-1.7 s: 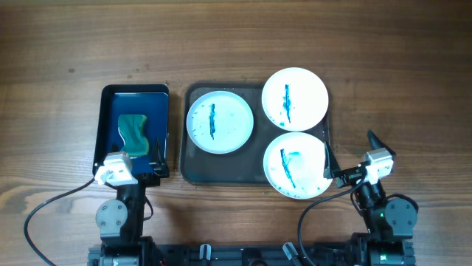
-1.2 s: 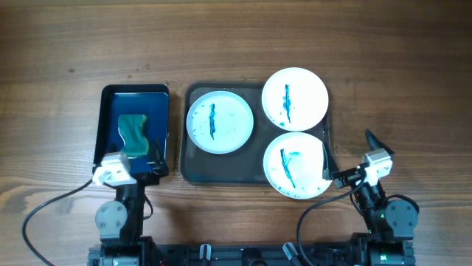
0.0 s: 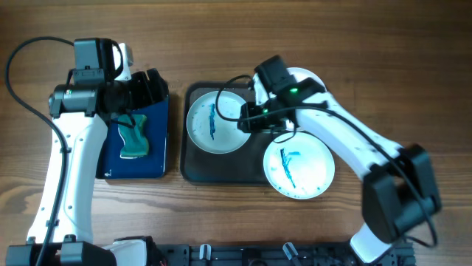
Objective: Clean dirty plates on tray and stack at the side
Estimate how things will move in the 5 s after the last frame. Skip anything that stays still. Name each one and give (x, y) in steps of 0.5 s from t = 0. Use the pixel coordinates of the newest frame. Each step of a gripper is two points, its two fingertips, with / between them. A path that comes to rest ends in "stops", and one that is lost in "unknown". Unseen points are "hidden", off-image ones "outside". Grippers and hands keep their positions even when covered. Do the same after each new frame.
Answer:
green sponge: (133, 135) (133, 135) (133, 136) (134, 134) (153, 122) (209, 116) (219, 118) (225, 116) (236, 120) (227, 114) (223, 111)
robot's left gripper: (131, 97)/(163, 86) (124, 103)/(158, 91) (120, 128)/(145, 119) (127, 145)/(142, 139) (141, 115)/(141, 115) (212, 127)/(212, 127) (201, 119)/(201, 119) (212, 114)/(212, 114) (239, 121)/(239, 121) (217, 130)/(217, 129) (200, 120)/(200, 120)
robot's right gripper: (239, 126)/(255, 126) (247, 122)/(252, 123) (248, 121)/(248, 121) stops

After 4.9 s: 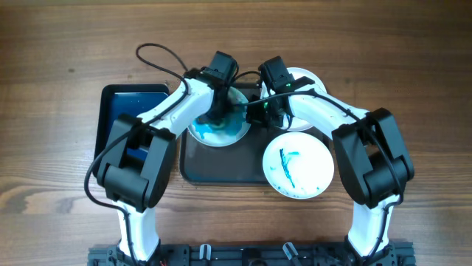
green sponge: (219, 110) (239, 116) (217, 111) (186, 92) (169, 75) (169, 75) (169, 75) (206, 72) stops
pale blue plate: (219, 116) (223, 114) (221, 114) (225, 116) (237, 107) (244, 98) (240, 112) (380, 95) (364, 120) stops
robot's left gripper: (213, 115)/(213, 115) (247, 123)/(247, 123) (208, 108)/(208, 108) (169, 78)/(169, 78) (164, 78)/(164, 78) (164, 78)/(164, 78) (165, 79)/(165, 78) (202, 74)/(202, 74) stops
robot's right gripper: (249, 121)/(249, 121) (252, 120)/(252, 120) (250, 120)/(250, 120) (260, 117)/(260, 117) (264, 102)/(265, 102) (266, 94)/(266, 94) (269, 103)/(270, 103) (406, 116)/(406, 116) (380, 122)/(393, 134) (320, 88)/(330, 90) (325, 97)/(330, 97)

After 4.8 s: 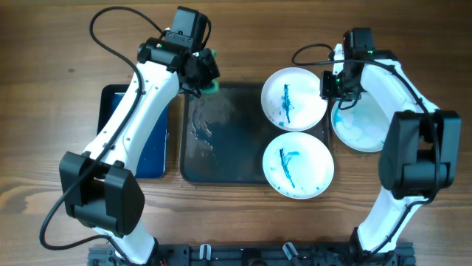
green sponge: (208, 73) (208, 74) (206, 76) (203, 86) (206, 98) (209, 110) (232, 117) (229, 116) (226, 115) (213, 122) (209, 130)
white plate: (294, 99) (296, 95) (235, 115) (221, 126) (222, 122) (223, 118) (226, 116) (221, 119) (216, 122) (214, 126) (213, 130)
robot's left gripper: (205, 76)/(205, 76) (205, 76)/(205, 76) (204, 79)/(204, 79) (200, 89)/(200, 89) (199, 95)/(199, 95) (200, 121)/(201, 121) (235, 120)/(235, 120) (204, 124)/(204, 124) (222, 116)/(222, 116) (223, 130)/(223, 130) (195, 133)/(195, 133)
robot's right gripper: (322, 94)/(331, 95) (327, 98)/(327, 98) (269, 109)/(269, 109) (246, 120)/(260, 121) (248, 122)/(249, 122) (248, 122)/(248, 122) (255, 120)/(255, 120) (244, 126)/(244, 126) stops

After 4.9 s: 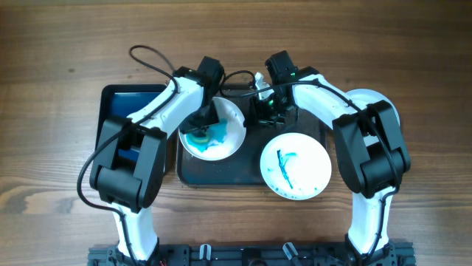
green sponge: (202, 127) (235, 143) (205, 126) (210, 95) (182, 83) (187, 84) (187, 84) (187, 85) (187, 86) (187, 86) (191, 90)
white plate: (212, 129) (217, 134) (212, 124) (215, 118) (214, 126) (248, 106) (265, 78) (233, 115) (223, 124) (218, 122) (216, 113)
robot's left gripper: (196, 130)/(196, 130) (238, 148)/(238, 148) (199, 127)/(199, 127) (208, 97)/(208, 97) (183, 88)/(183, 88) (189, 90)/(189, 90) stops
robot's right gripper: (244, 126)/(245, 126) (246, 125)/(246, 125) (245, 125)/(245, 125) (247, 125)/(247, 125) (244, 132)/(244, 132) (279, 101)/(280, 100) (287, 81)/(287, 81) (264, 121)/(264, 121) (248, 113)/(258, 112) (246, 110)/(246, 110) (248, 113)/(248, 113)

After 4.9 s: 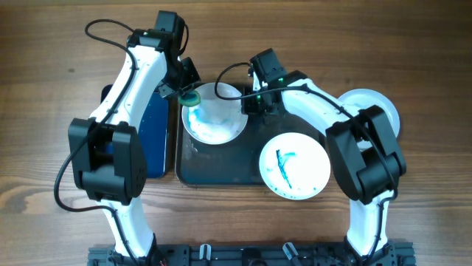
green sponge: (187, 86) (206, 107) (211, 116) (213, 119) (215, 121) (195, 97) (184, 79) (183, 76) (183, 77) (182, 76) (186, 74)
white plate: (215, 113) (221, 114) (221, 114) (220, 114) (219, 114) (220, 119) (242, 101) (261, 81) (254, 105) (370, 89) (367, 105)
robot's left gripper: (188, 92)/(189, 92) (207, 111)/(207, 111) (217, 117)/(217, 117) (208, 124)/(208, 124) (211, 125)/(211, 125) (208, 110)/(208, 110) (182, 80)/(182, 80) (182, 80)/(182, 80) (182, 81)/(182, 81) (181, 81)/(181, 80) (188, 78)/(189, 78)
robot's right gripper: (246, 109)/(246, 109) (251, 116)/(252, 116) (252, 115)/(252, 115) (251, 115)/(251, 115) (250, 115)/(251, 115) (250, 115)/(251, 115) (280, 96)/(280, 96) (282, 81)/(283, 81) (281, 95)/(282, 95) (402, 112)/(403, 112) (386, 131)/(397, 142)

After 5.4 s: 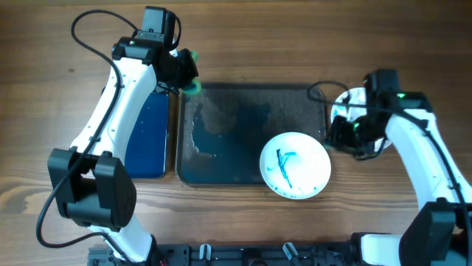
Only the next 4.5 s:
green sponge: (190, 73) (190, 73) (190, 73) (190, 79) (192, 89) (193, 99) (202, 113) (215, 119) (225, 114) (220, 122)
white plate: (295, 166) (291, 164) (255, 142) (232, 127) (228, 124) (224, 122) (222, 121) (222, 120) (224, 119) (222, 127)
robot's left gripper: (188, 78)/(188, 78) (188, 77)/(188, 77) (188, 78)/(188, 77) (188, 78)/(188, 78) (188, 78)/(188, 78) (185, 98)/(185, 98) (216, 122)/(216, 122) (211, 126)/(211, 126) (213, 110)/(213, 110) (224, 121)/(224, 121)
robot's right gripper: (325, 146)/(335, 149) (328, 173)/(329, 174) (272, 135)/(273, 135) (259, 127)/(270, 128) (259, 124)/(264, 124) (254, 125)/(254, 126) (251, 124)/(252, 124) (251, 124)/(251, 124) (250, 124)/(250, 124) (254, 128)/(254, 128)

